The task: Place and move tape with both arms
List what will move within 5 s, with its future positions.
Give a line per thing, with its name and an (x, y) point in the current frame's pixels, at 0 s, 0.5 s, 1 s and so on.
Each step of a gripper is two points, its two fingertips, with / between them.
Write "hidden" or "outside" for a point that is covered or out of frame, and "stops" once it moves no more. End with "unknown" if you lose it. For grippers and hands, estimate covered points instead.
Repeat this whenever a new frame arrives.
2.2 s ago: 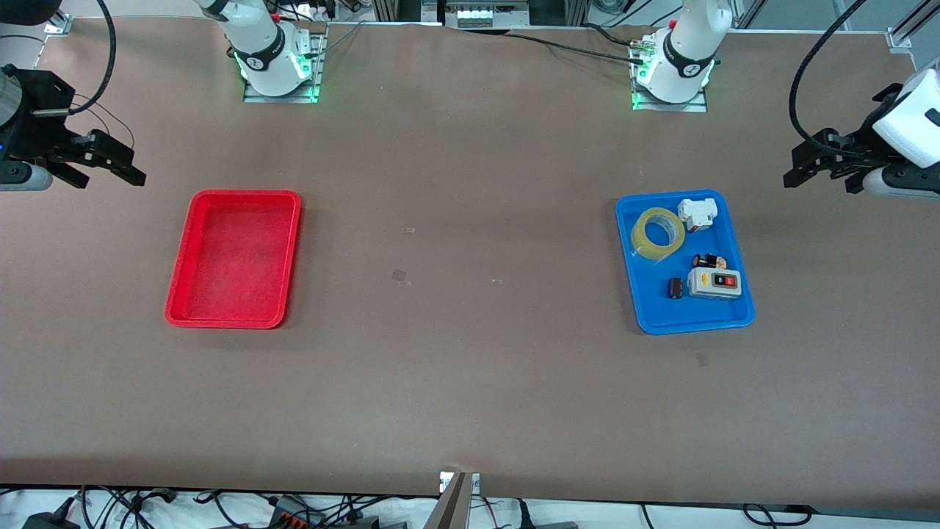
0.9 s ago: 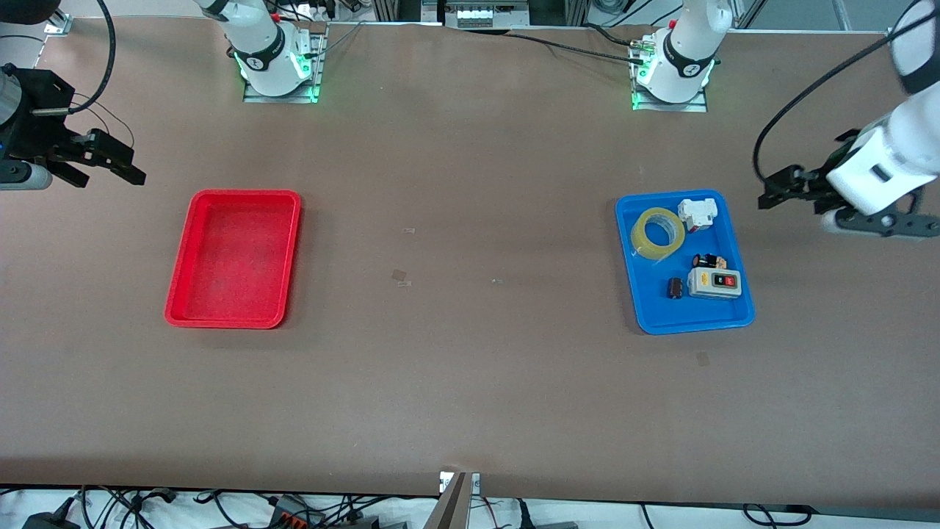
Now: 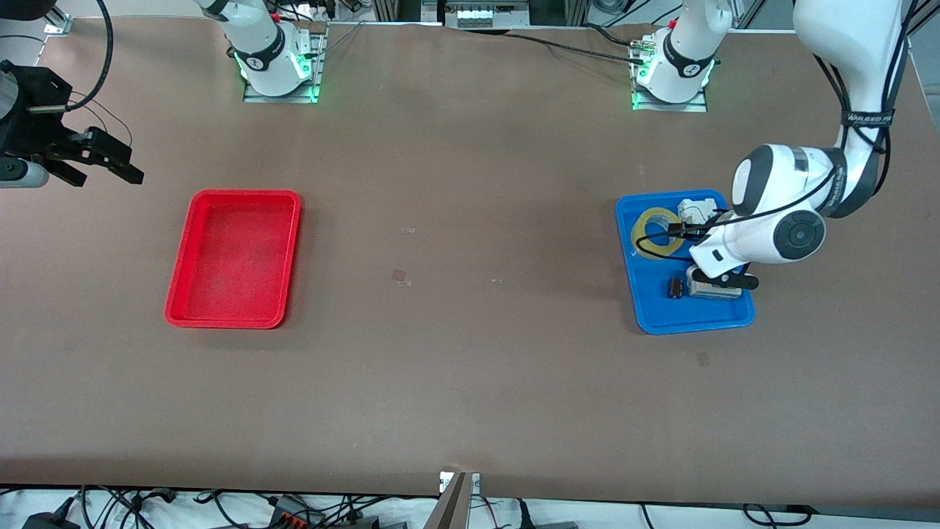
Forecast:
yellow tape roll: (658, 234) (658, 234) (662, 238) (658, 248) (559, 252) (468, 257) (449, 260) stops
robot's left gripper: (673, 231)/(713, 237) (662, 235)/(696, 239) (673, 239)/(681, 239) (687, 246)/(695, 246) (577, 242)/(584, 240) (468, 248)/(474, 245) (462, 259)/(485, 248) (570, 259)/(613, 243) (692, 225)/(741, 220) (783, 188)/(839, 192) (817, 181)/(882, 189)
robot's right gripper: (75, 176)/(132, 176) (75, 176)/(132, 176) (75, 176)/(132, 176) (75, 176)/(132, 175) (71, 176)/(128, 175) (74, 178)/(131, 178) (76, 180)/(133, 180) (131, 203)/(182, 200) (287, 236)/(331, 227) (376, 238)/(417, 234) (399, 251)/(438, 249)

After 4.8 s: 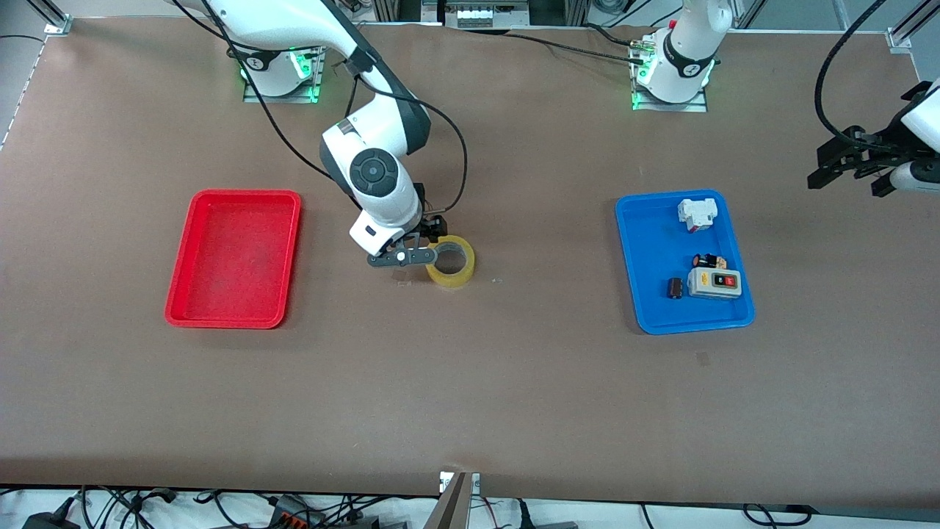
yellow tape roll: (449, 260) (449, 260) (446, 261) (433, 265) (297, 283) (230, 269) (224, 258) (231, 256) stops
robot's left gripper: (817, 180)/(880, 188) (813, 184)/(878, 192) (813, 183)/(875, 191) (804, 184)/(865, 189) stops
robot's right gripper: (393, 241)/(433, 238) (410, 257)/(448, 255) (412, 259)/(446, 257) (408, 261)/(417, 261) (263, 277)/(273, 279) (192, 264)/(201, 265) (195, 250)/(204, 251) (185, 249)/(210, 251) (74, 222)/(129, 227) (48, 228)/(108, 231) (45, 243)/(106, 245)

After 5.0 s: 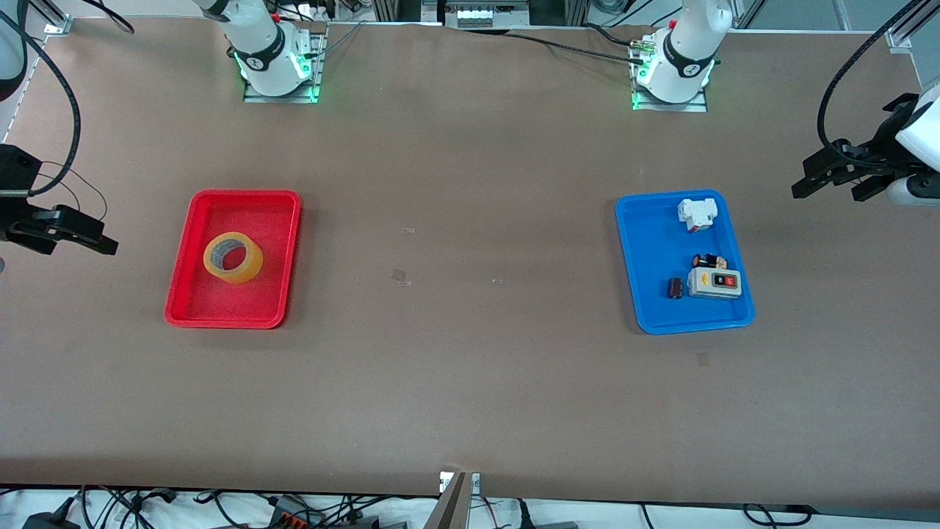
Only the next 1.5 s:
robot's right gripper: (44, 243)/(105, 246) (75, 202)/(131, 204) (72, 198)/(128, 200) (65, 197)/(121, 200)

